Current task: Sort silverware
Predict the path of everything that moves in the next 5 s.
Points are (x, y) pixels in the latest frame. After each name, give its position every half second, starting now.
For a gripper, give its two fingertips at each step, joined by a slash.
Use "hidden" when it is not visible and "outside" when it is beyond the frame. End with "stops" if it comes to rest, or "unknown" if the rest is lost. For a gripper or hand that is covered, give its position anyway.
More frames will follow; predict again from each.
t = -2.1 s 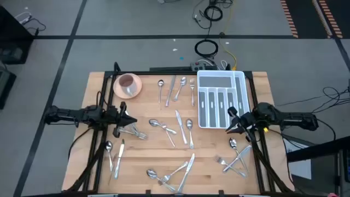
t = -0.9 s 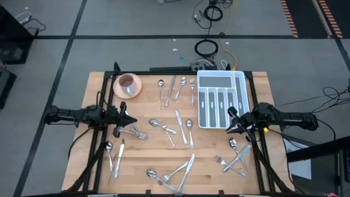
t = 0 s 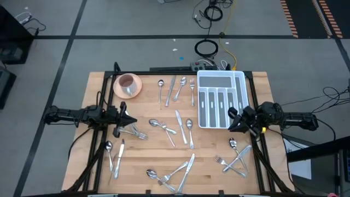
silver fork: (230, 166) (230, 166) (230, 166) (230, 166) (230, 166) (230, 166) (230, 166) (230, 166) (228, 164) (225, 162) (222, 159)
robot's left gripper: (137, 121)/(137, 122) (137, 117)/(137, 117) (103, 89)/(102, 89) (75, 82)/(74, 82) (89, 82)/(88, 82) (135, 92)/(135, 92) (137, 90)/(137, 90) (139, 93)/(139, 93) (141, 95)/(141, 95) stops
robot's right gripper: (230, 130)/(228, 129) (250, 95)/(249, 94) (267, 85)/(266, 83) (235, 108)/(235, 107) (234, 106)/(234, 105) (238, 124)/(239, 120) (234, 156)/(235, 152) (238, 164)/(237, 158) (235, 161)/(234, 155) (235, 158)/(235, 158) (235, 159)/(235, 159)

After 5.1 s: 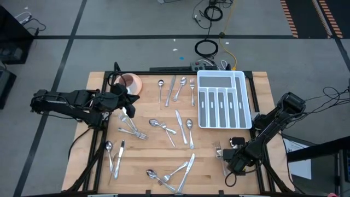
silver table knife: (235, 160) (238, 155) (231, 145) (215, 130) (207, 112) (206, 103) (203, 108) stops
silver fork: (221, 159) (219, 153) (212, 158) stops
robot's right gripper: (234, 158)/(234, 158) (235, 150)/(235, 150) (231, 141)/(231, 141) (212, 132)/(212, 132) (212, 97)/(212, 97) (206, 105)/(206, 105) (203, 107)/(203, 107) (200, 107)/(205, 107) (211, 116)/(215, 112) (230, 142)/(237, 138) (232, 154)/(239, 151)

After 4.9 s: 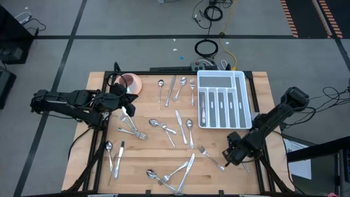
large silver spoon: (238, 154) hidden hidden hidden hidden (232, 110) stops
robot's left gripper: (138, 95)/(138, 95) (138, 95)/(138, 95) (138, 95)/(138, 96) (138, 96)/(138, 96) (138, 96)/(138, 96) (138, 96)/(138, 96) (138, 96)/(138, 96) (138, 96)/(138, 96) (138, 96)/(138, 96) (142, 85)/(142, 85) (156, 89)/(157, 90)
robot's right gripper: (231, 154)/(238, 150) (234, 155)/(237, 153) (233, 156)/(233, 156) (230, 128)/(230, 128) (240, 105)/(240, 105) (234, 108)/(234, 108) (232, 105)/(232, 105) (230, 104)/(232, 104) (218, 95)/(222, 94) (208, 107)/(212, 103) (208, 107)/(212, 103)

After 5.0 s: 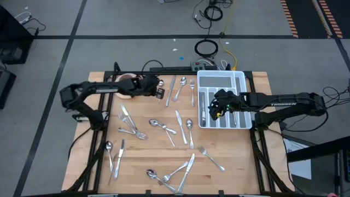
small thin-handled spoon: (160, 90) (160, 90) (160, 90) (160, 90) (160, 90) (159, 89) (157, 90) (157, 89) (158, 88) (165, 89) (182, 93)
robot's left gripper: (156, 89)/(157, 90) (165, 86)/(166, 86) (157, 94)/(157, 95) (161, 93)/(163, 94) (156, 85)/(161, 86) (160, 88)/(164, 88) (158, 83)/(163, 84) (154, 84)/(159, 85) (157, 89)/(160, 90) (165, 89)/(165, 89) (190, 81)/(190, 81)
robot's right gripper: (208, 107)/(212, 103) (208, 107)/(212, 103) (210, 108)/(213, 103) (210, 109)/(213, 103) (208, 104)/(212, 99) (209, 103)/(212, 98) (209, 103)/(212, 98) (209, 103)/(212, 98) (209, 103)/(212, 98) (210, 99)/(214, 95) (209, 86)/(213, 81)

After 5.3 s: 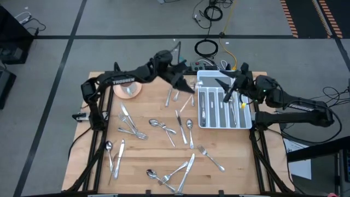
small thin-handled spoon: (191, 96) (192, 101) (192, 107) (192, 109) (192, 109) (192, 107) (204, 100) (224, 101) (226, 111) (230, 105) (238, 106)
robot's left gripper: (194, 94)/(194, 94) (193, 100)/(193, 100) (195, 105)/(195, 105) (195, 107)/(195, 107) (195, 108)/(195, 108) (196, 105)/(194, 105) (190, 92)/(189, 92) (183, 81)/(184, 80) (183, 83)/(183, 83) stops
robot's right gripper: (214, 78)/(218, 72) (211, 84)/(214, 77) (203, 94)/(205, 86) (202, 96)/(204, 89) (200, 97)/(200, 97) (201, 94)/(201, 94) (211, 86)/(211, 86) (240, 98)/(240, 98) (236, 104)/(236, 104) (239, 98)/(239, 98) (243, 93)/(243, 93)

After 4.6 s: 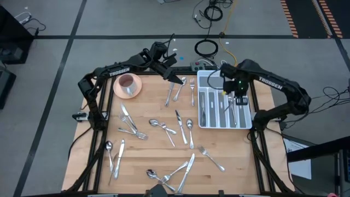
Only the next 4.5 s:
small thin-handled spoon: (231, 103) (240, 107) (248, 110) (236, 116) (229, 113) (234, 105) (248, 107) (250, 106) (241, 107) (234, 110)
robot's right gripper: (240, 95)/(240, 95) (244, 94)/(244, 94) (246, 98)/(246, 98) (237, 114)/(237, 114) (241, 101)/(241, 101) (242, 95)/(242, 95) (256, 95)/(256, 95) (256, 98)/(256, 98) (245, 93)/(245, 93) (238, 99)/(238, 99)

